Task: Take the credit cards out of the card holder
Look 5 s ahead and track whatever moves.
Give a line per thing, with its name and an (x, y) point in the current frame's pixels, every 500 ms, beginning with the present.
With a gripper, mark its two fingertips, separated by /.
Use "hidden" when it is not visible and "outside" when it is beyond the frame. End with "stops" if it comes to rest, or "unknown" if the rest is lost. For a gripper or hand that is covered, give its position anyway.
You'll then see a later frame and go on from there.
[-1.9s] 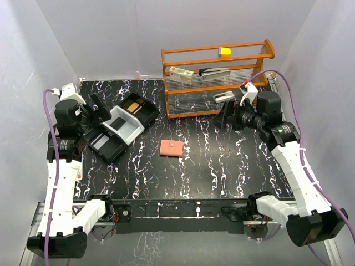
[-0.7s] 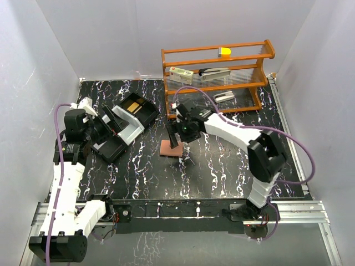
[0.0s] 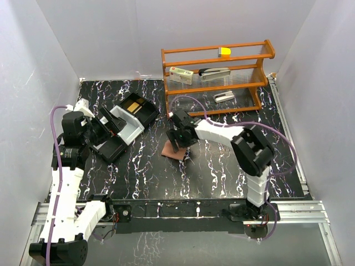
salmon leather card holder: (174, 150) (197, 170) stops
black and white three-compartment tray: (122, 127) (122, 127) (122, 127) (122, 127) (122, 127) (122, 127) (122, 127) (123, 128) (127, 131) (136, 134) (152, 133)
robot's left gripper: (109, 132)/(125, 122) (116, 134)/(130, 124) (115, 142)/(129, 130) (114, 144)/(129, 132) (116, 142)/(131, 130) (109, 137)/(125, 126) (108, 142)/(121, 134) (112, 140)/(120, 134) (116, 141)/(121, 138) (122, 144)/(127, 142) (139, 143)/(144, 141)
robot's right gripper: (176, 151)/(187, 147) (193, 167)/(207, 166) (182, 136)/(196, 136) (188, 121)/(199, 122) (191, 112)/(202, 114) (192, 111)/(204, 113) (190, 121)/(201, 123) (195, 134)/(206, 137) (199, 147)/(211, 149) (202, 154)/(214, 157) (207, 154)/(219, 159)

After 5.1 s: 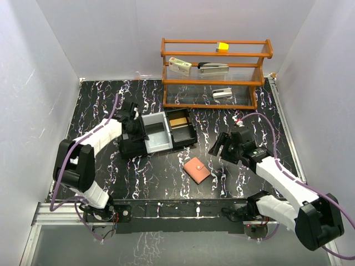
salmon leather card holder: (197, 170) (197, 170) (197, 170) (197, 170) (195, 170) (189, 172) stops
black and white three-compartment tray: (158, 132) (169, 131) (181, 129) stops
robot's left gripper: (144, 141)/(148, 139) (162, 136)/(167, 135) (167, 140)/(176, 137) (156, 132)/(174, 127) (146, 151)/(162, 143) (151, 159)/(164, 151) (152, 157)/(166, 152) (160, 162)/(175, 160) (160, 164)/(173, 161) (162, 169)/(175, 166) (166, 172)/(179, 169)
robot's right gripper: (210, 152)/(222, 157) (218, 150)/(231, 157) (209, 154)/(221, 160) (202, 161)/(212, 163) (198, 167)/(207, 169) (190, 170)/(202, 171) (193, 152)/(209, 155) (189, 170)/(200, 170) (188, 169)/(196, 169) (191, 173)/(198, 173) (189, 170)/(198, 170)

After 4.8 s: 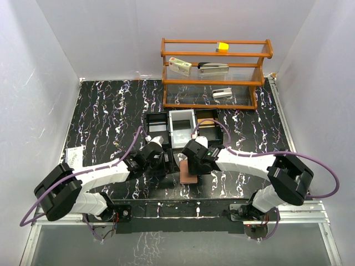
salmon leather card holder: (188, 172) (188, 172) (188, 172) (188, 171) (190, 170) (192, 170) (188, 168) (181, 168) (180, 170) (183, 171) (184, 171)
robot's left gripper: (165, 172)/(179, 170) (164, 168)/(177, 165) (167, 173)/(180, 171) (175, 171)/(187, 170) (174, 171)/(187, 170) (171, 172)/(185, 171) (156, 165)/(175, 160) (148, 164)/(165, 157) (157, 165)/(174, 161) (167, 168)/(182, 165) (171, 169)/(182, 166)
robot's right gripper: (191, 173)/(200, 173) (184, 168)/(193, 168) (190, 169)/(193, 169) (193, 168)/(195, 168) (204, 169)/(208, 170) (202, 168)/(206, 168) (196, 163)/(197, 163) (187, 163)/(188, 163) (188, 161)/(189, 161) (200, 168)/(201, 168) (203, 172)/(204, 173)

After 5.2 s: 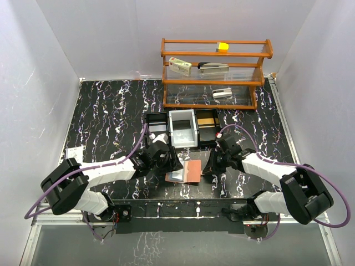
salmon leather card holder: (184, 171) (184, 171) (185, 173) (185, 174) (184, 174) (185, 173) (184, 173) (183, 172) (181, 174) (178, 179) (179, 179)
robot's left gripper: (173, 168)/(182, 166) (187, 170)/(193, 170) (188, 173)/(195, 172) (188, 174)/(195, 173) (178, 171)/(188, 171) (154, 171)/(168, 168) (148, 170)/(162, 166) (146, 170)/(160, 166) (146, 170)/(160, 165) (157, 171)/(169, 167) (169, 175)/(180, 175)
robot's right gripper: (203, 172)/(204, 173) (203, 172)/(206, 173) (196, 157)/(202, 158) (188, 161)/(192, 162) (191, 168)/(196, 169) (186, 168)/(195, 169) (174, 166)/(187, 168) (173, 168)/(187, 169) (171, 172)/(182, 170) (172, 175)/(178, 174) (175, 172)/(180, 173)

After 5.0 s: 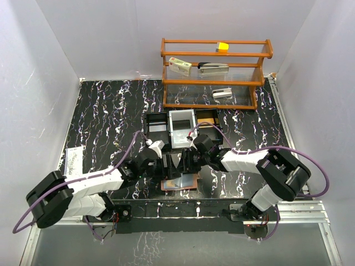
robot's left gripper: (169, 175)/(180, 175) (177, 178)/(186, 178) (185, 177)/(193, 177) (185, 179)/(194, 179) (180, 177)/(189, 178) (155, 169)/(171, 168) (141, 170)/(159, 164) (135, 166)/(152, 158) (136, 162)/(153, 157) (145, 164)/(162, 162) (143, 166)/(160, 163)
robot's right gripper: (175, 172)/(180, 173) (175, 171)/(181, 172) (179, 159)/(190, 161) (184, 160)/(192, 162) (177, 171)/(185, 173) (173, 174)/(183, 174) (170, 174)/(182, 173) (166, 174)/(180, 172) stops

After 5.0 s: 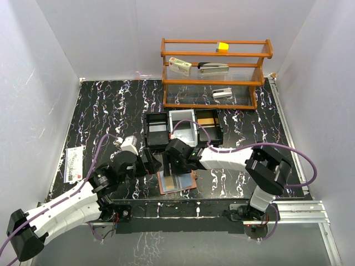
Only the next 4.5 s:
robot's left gripper: (144, 166)/(161, 163) (138, 167)/(156, 163) (137, 167)/(155, 163) (145, 166)/(162, 163) (160, 171)/(172, 170) (165, 173)/(173, 173) (160, 181)/(168, 180) (167, 181)/(173, 181) (165, 177)/(174, 176) (170, 179)/(176, 179)

